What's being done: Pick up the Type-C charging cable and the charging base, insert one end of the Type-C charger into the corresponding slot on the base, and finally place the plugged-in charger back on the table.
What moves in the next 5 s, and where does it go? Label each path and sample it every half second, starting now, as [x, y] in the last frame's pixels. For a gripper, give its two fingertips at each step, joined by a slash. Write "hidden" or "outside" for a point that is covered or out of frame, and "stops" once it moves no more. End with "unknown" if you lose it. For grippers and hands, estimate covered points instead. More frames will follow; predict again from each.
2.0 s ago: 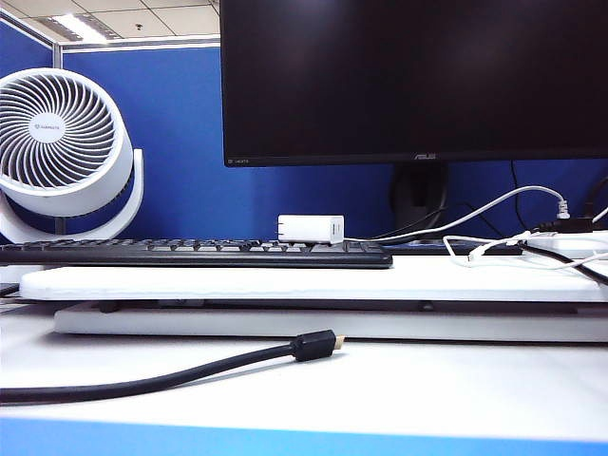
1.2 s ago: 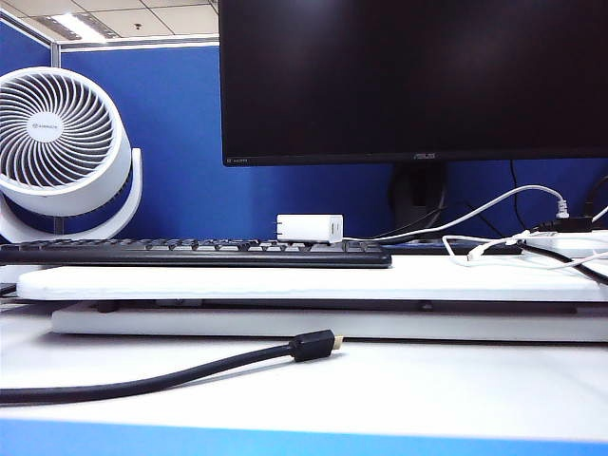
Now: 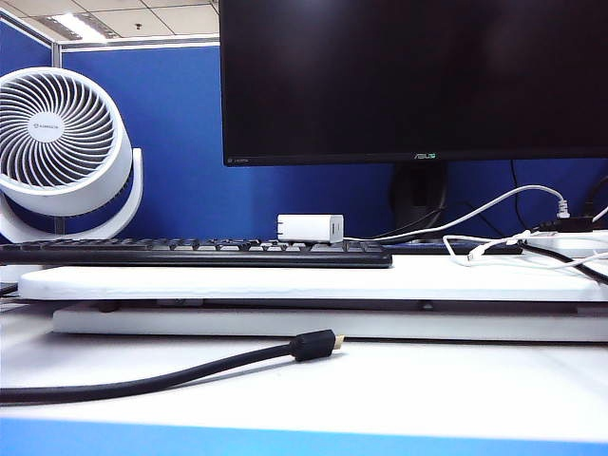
white charger block: [311, 229] [311, 229] [311, 229] [311, 229] [311, 229] [310, 229] [310, 228] [312, 229] [303, 229] [296, 230] [295, 230]
robot's left gripper: [126, 0]/[127, 0] [277, 101]/[278, 101] [276, 102]/[276, 102] [317, 156]/[323, 171] [317, 209]/[321, 224] [310, 215]/[317, 234] [317, 201]/[325, 222] [318, 224]/[325, 240] [304, 230]/[310, 238] [298, 224]/[307, 235] [299, 207]/[307, 221]
robot's right gripper: outside outside outside [494, 14]/[494, 14] stops

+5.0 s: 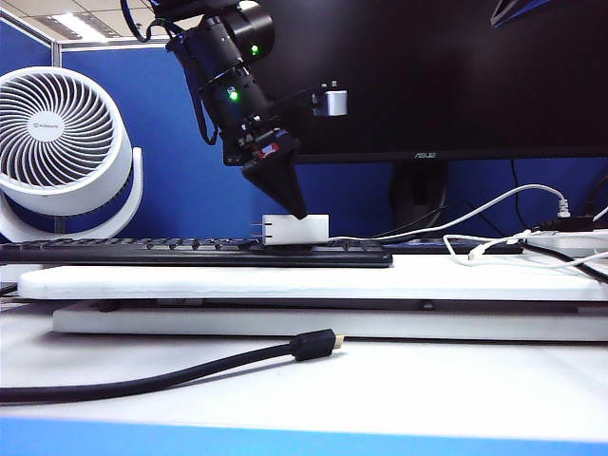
white charger block: [295, 230] [295, 230] [305, 202] [329, 133] [325, 45] hidden hidden hidden hidden hidden hidden
white Type-C cable: [518, 253] [518, 253] [518, 253] [518, 253] [518, 253] [518, 253] [518, 253] [518, 253] [518, 253] [517, 252] [514, 211]
robot's left gripper: [299, 207]/[307, 221] [299, 228]/[306, 243] [301, 229]/[308, 242] [330, 183]/[338, 186] [332, 24]/[344, 18] outside outside outside outside outside outside
robot's right gripper: [495, 17]/[495, 17] [495, 20]/[495, 20] [495, 21]/[495, 21] [497, 22]/[497, 22] [497, 111]/[497, 111] [464, 193]/[468, 196] [464, 191]/[489, 210] [465, 239]/[491, 256] [464, 245]/[489, 263] [473, 259]/[475, 260] [441, 186]/[443, 188]

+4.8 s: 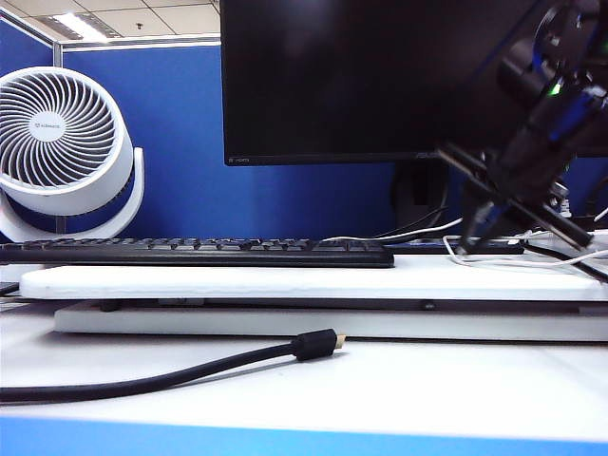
white Type-C cable: [514, 250] [513, 171] [498, 138] [485, 130] stops
robot's right gripper: [460, 255]/[462, 257] [438, 61]/[439, 64] outside outside outside stops

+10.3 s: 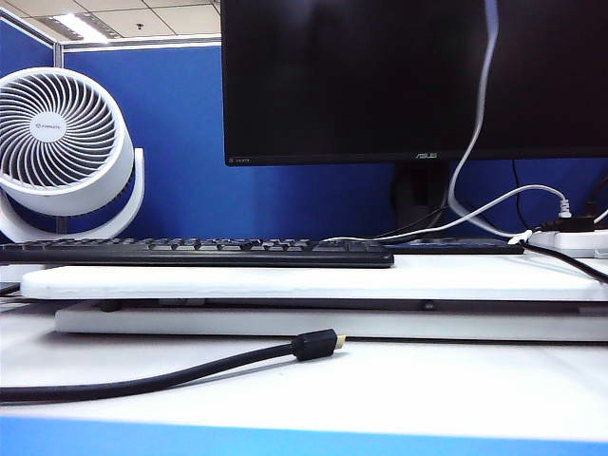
white charger block: hidden [409, 38] [416, 131] [424, 250] stops
white Type-C cable: [477, 131] [493, 151] [529, 200] [530, 248] stops
robot's left gripper: outside outside [422, 192]/[451, 175] [413, 254]/[450, 244] [427, 166]/[433, 164] outside outside outside outside [68, 147]/[68, 146] outside

